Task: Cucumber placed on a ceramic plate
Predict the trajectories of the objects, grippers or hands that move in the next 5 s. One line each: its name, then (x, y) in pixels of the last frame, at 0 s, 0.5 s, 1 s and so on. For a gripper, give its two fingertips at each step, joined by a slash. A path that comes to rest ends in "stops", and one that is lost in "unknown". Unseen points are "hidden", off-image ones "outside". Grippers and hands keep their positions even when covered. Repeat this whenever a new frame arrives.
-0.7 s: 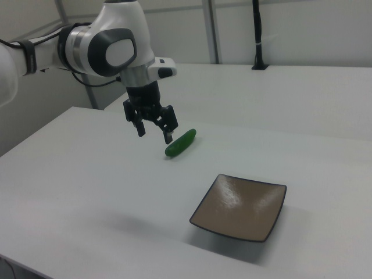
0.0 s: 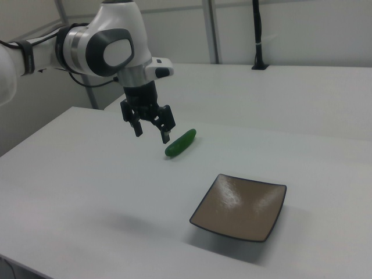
green cucumber: (181, 144) (181, 144) (181, 144) (181, 144) (181, 144) (181, 143) (181, 141) (182, 139) (186, 134) (190, 128) (203, 154)
gripper: (166, 141)/(141, 135) (170, 138)/(146, 132) (187, 132)/(170, 121) (186, 129)/(171, 117) (190, 139)/(174, 130) (185, 147)/(171, 138) (181, 152)/(173, 148) (184, 147)/(178, 143) (194, 142)/(187, 140) (193, 136)/(184, 135) (208, 163)/(198, 161)

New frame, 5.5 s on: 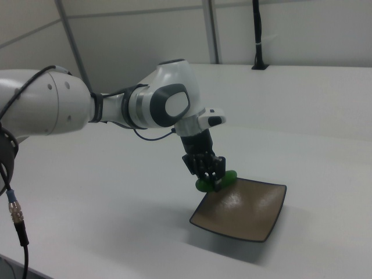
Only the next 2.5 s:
green cucumber: (216, 181) (241, 201) (249, 210) (240, 209) (237, 209) (235, 209)
gripper: (218, 189)/(208, 187) (225, 187)/(202, 182) (216, 155)/(194, 147) (195, 135)/(174, 124) (187, 134)/(165, 124) (182, 146)/(157, 139)

